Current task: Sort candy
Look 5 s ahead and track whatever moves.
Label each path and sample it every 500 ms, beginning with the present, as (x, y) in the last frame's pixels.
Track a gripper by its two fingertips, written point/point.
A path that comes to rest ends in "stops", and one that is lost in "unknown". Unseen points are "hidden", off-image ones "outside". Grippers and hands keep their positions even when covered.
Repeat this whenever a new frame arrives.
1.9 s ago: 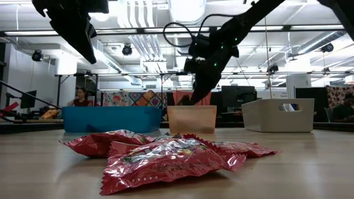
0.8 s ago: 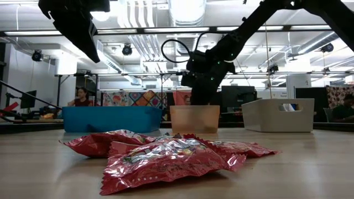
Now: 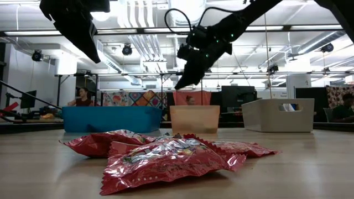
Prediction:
robot's right gripper: (176, 88)/(176, 88) (190, 98)/(189, 98) (194, 109)/(191, 108) (194, 118)/(193, 116) (194, 123)/(194, 122) (190, 116)/(190, 116) (183, 97)/(183, 97) (183, 115)/(184, 114) (184, 122)/(186, 120) (187, 122)/(188, 122) (185, 115)/(185, 115)

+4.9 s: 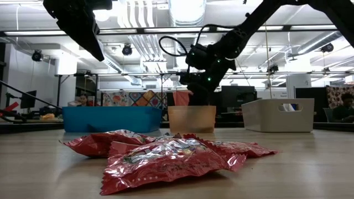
orange candy packet: (192, 127) (174, 119) (156, 110) (142, 103) hidden hidden hidden hidden hidden hidden hidden
silver-white candy packet: hidden hidden hidden hidden hidden hidden hidden hidden (8, 59) (145, 48) (170, 67)
robot's left gripper: (101, 59)/(101, 59) (98, 61)/(98, 61) (80, 67)/(80, 67) (42, 65)/(42, 65) outside outside outside outside outside (142, 48)/(142, 48) (172, 66)/(173, 66)
robot's right gripper: (186, 118)/(186, 118) (174, 99)/(174, 99) (144, 81)/(144, 81) (135, 94)/(139, 96) (150, 67)/(154, 72) (170, 51)/(171, 59) (182, 48)/(183, 56) (183, 47)/(183, 55) (188, 45)/(187, 53) (223, 41)/(218, 51) (263, 37)/(255, 52)

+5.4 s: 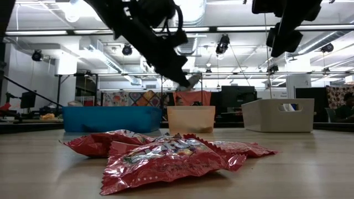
silver-white candy packet: (189, 83) (190, 91) (194, 124) stops
brown wrapped candy: hidden hidden hidden hidden hidden hidden hidden (274, 50) (267, 71) hidden hidden
robot's left gripper: (185, 81)/(186, 82) (187, 89)/(189, 89) (186, 87)/(189, 89) (192, 73)/(196, 74) (192, 71)/(196, 72) (192, 71)/(196, 72) (196, 61)/(200, 62) (173, 50)/(174, 50) (134, 67)/(127, 66) (98, 78)/(89, 73) (98, 84)/(89, 77)
robot's right gripper: (281, 37)/(274, 54) (323, 50)/(317, 65) (351, 50)/(341, 65) outside outside outside outside (260, 48)/(261, 49) (269, 76)/(270, 76) (270, 80)/(274, 80) (268, 80)/(275, 79)

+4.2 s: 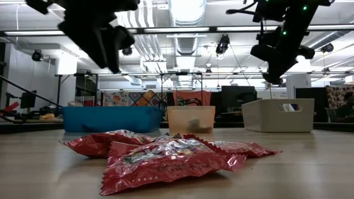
red Skittles packet: (108, 144) (108, 144) (108, 144) (107, 143) (107, 142) (104, 136) (95, 115) (101, 111) (106, 107) (111, 104) hidden
robot's left gripper: (116, 70)/(106, 67) (93, 76)/(83, 70) (111, 91)/(102, 85) (125, 116)/(106, 110) (124, 145)/(105, 145) (118, 145)/(109, 144) (106, 111)/(100, 110) (118, 67)/(117, 68) (118, 94)/(119, 94) (112, 106)/(114, 106) (111, 95)/(116, 93)
robot's right gripper: (271, 79)/(272, 79) (269, 80)/(275, 80) (266, 80)/(272, 79) (266, 80)/(272, 79) (266, 81)/(272, 80) (266, 81)/(272, 81) (266, 81)/(272, 80) (259, 79)/(265, 79) stops

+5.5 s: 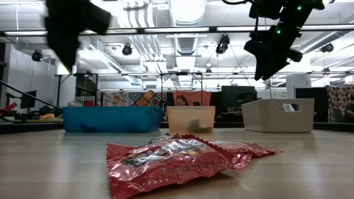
white and blue candy bar: hidden hidden hidden hidden hidden (19, 114) (77, 139) stops
robot's left gripper: (74, 74)/(77, 67) outside outside outside outside (34, 81)/(34, 81) (81, 53)/(81, 53) (84, 96)/(84, 96) (87, 115)/(86, 115) (86, 123)/(83, 124) (84, 143)/(79, 147)
robot's right gripper: (257, 79)/(263, 79) (257, 79)/(263, 79) (256, 79)/(262, 79) (256, 78)/(262, 79) (256, 78)/(262, 78) (256, 79)/(262, 78) (257, 83)/(261, 83) (256, 84)/(261, 84) (254, 83)/(259, 83) stops

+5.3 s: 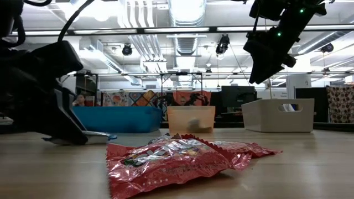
white and blue candy bar: (80, 138) (90, 108) (116, 53) (144, 30) (162, 23) (163, 31) (161, 37) (162, 39) (164, 41) (178, 64) (191, 87)
robot's left gripper: (85, 146)/(82, 148) (90, 123)/(88, 124) (117, 50)/(116, 47) (152, 27)/(152, 25) (167, 25)/(168, 22) (168, 28)/(169, 26) (161, 39)/(162, 38) (165, 32)/(167, 32) (167, 33)/(171, 32) (162, 55)/(169, 52) (156, 58)/(163, 55)
robot's right gripper: (251, 82)/(257, 82) (249, 80)/(254, 81) (226, 56)/(228, 59) (215, 1)/(212, 7) (207, 3)/(203, 5) (173, 11)/(173, 19) (164, 23)/(169, 33) (165, 28)/(168, 34) (166, 32)/(167, 33) (187, 72)/(188, 72) (190, 97)/(194, 96)

